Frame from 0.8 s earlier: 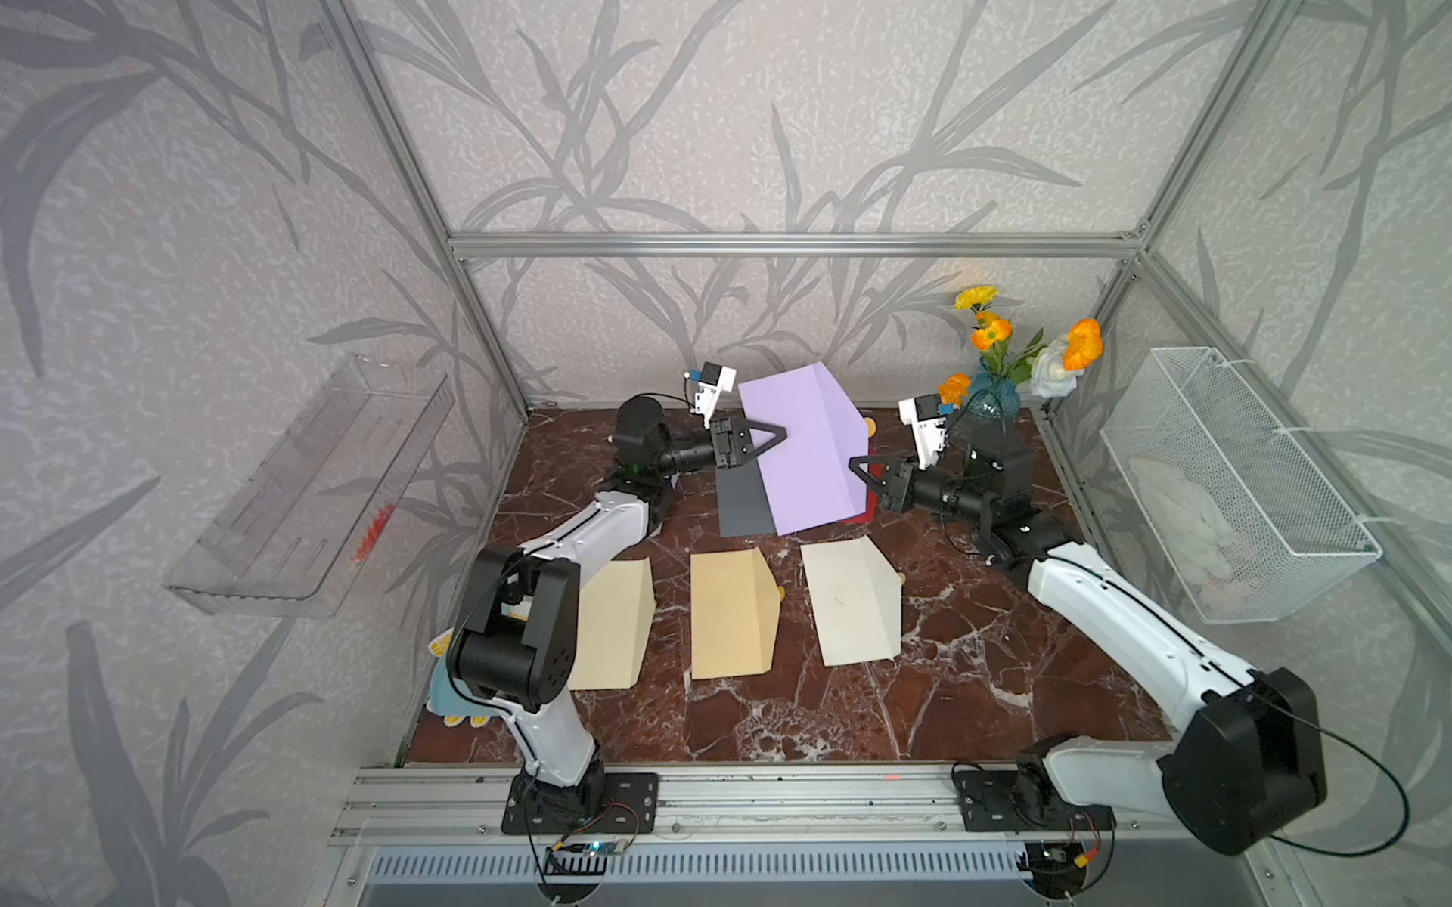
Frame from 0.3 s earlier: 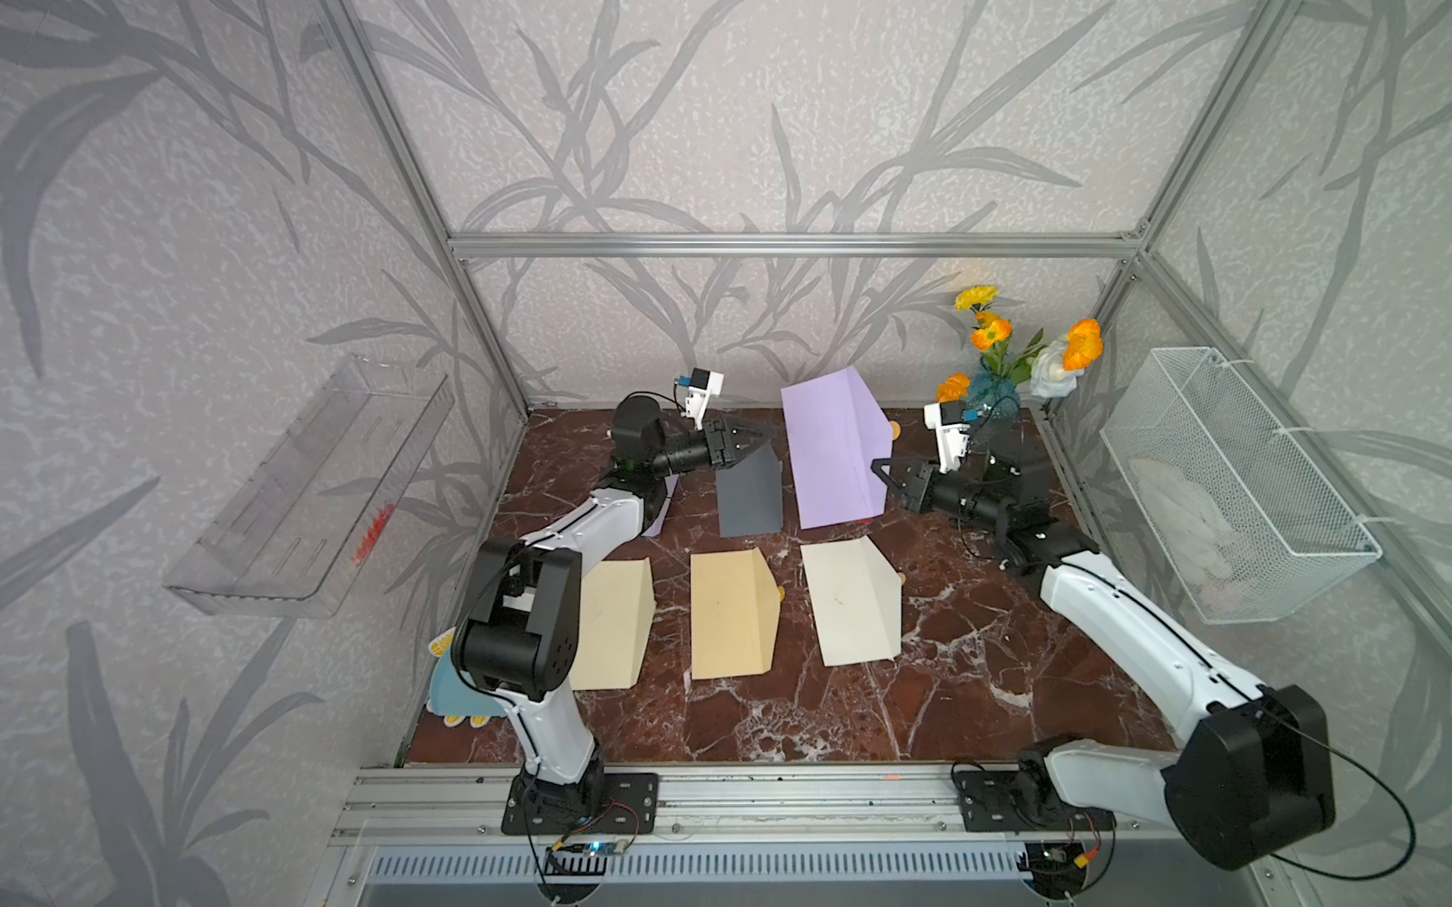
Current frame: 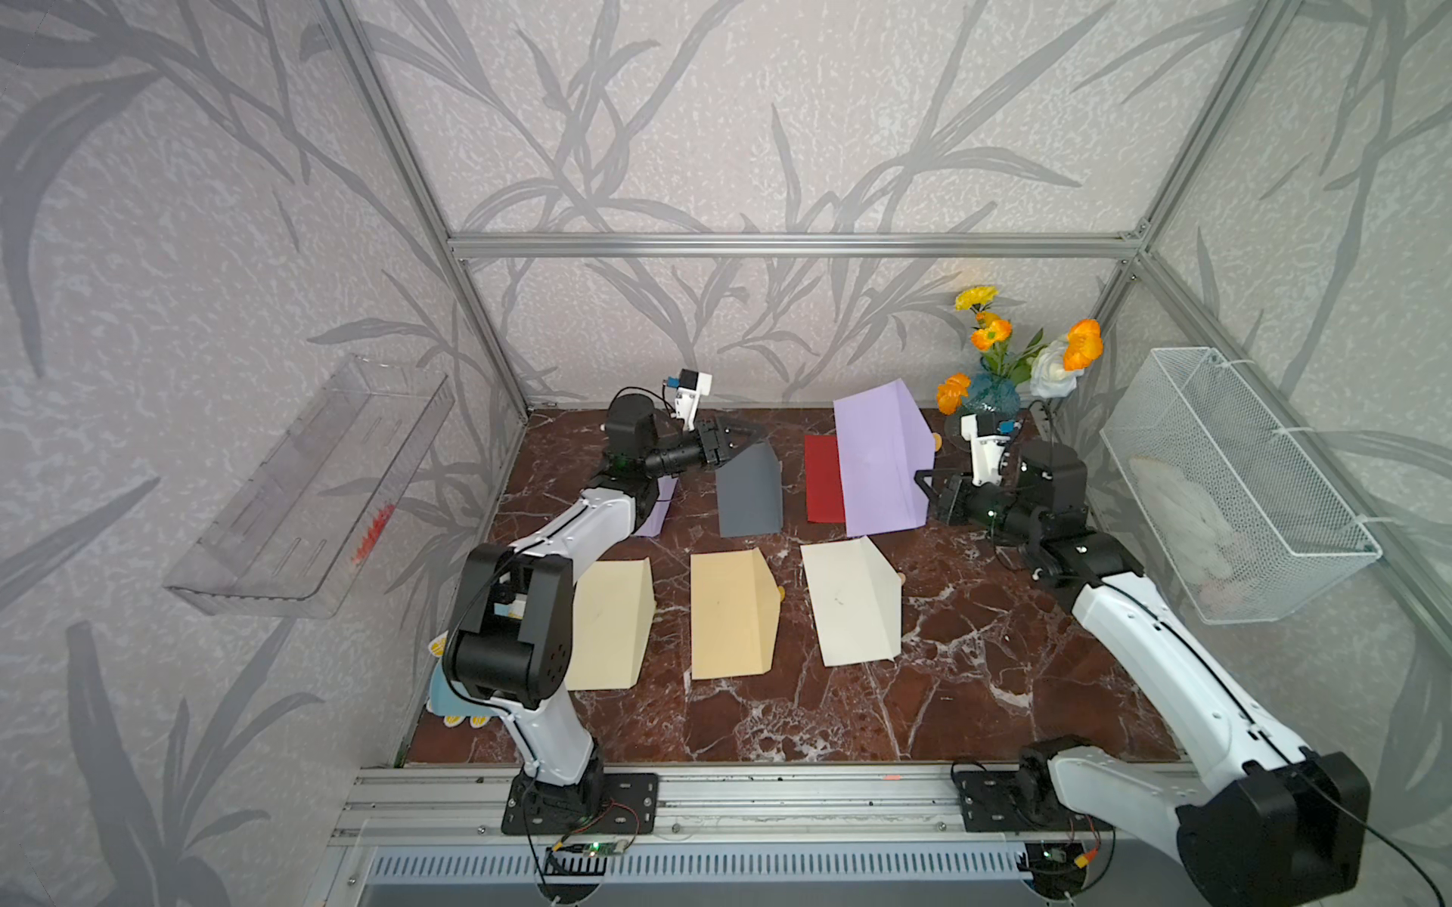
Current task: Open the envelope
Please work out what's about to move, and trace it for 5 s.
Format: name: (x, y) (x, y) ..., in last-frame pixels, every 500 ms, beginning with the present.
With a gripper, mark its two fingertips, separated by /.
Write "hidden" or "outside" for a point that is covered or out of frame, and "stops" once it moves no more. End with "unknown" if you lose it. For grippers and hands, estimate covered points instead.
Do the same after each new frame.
lilac envelope: (883, 458) (924, 492) (946, 522) (948, 539) stops
robot's left gripper: (756, 435)/(764, 429) (751, 434)/(760, 427) (747, 433)/(755, 426) (742, 425)/(749, 418) (741, 422)/(747, 415) (734, 433)/(749, 421) (649, 440)/(698, 430) (553, 521)/(609, 505) (551, 544)/(607, 529) stops
robot's right gripper: (914, 475)/(914, 475) (957, 499)/(957, 499) (966, 524)/(966, 524) (978, 538)/(980, 538) (978, 541)/(1004, 546) (949, 515)/(980, 517) (897, 494)/(937, 492) (891, 509)/(930, 504) (917, 515)/(959, 511) (928, 526)/(968, 519) (936, 525)/(980, 520)

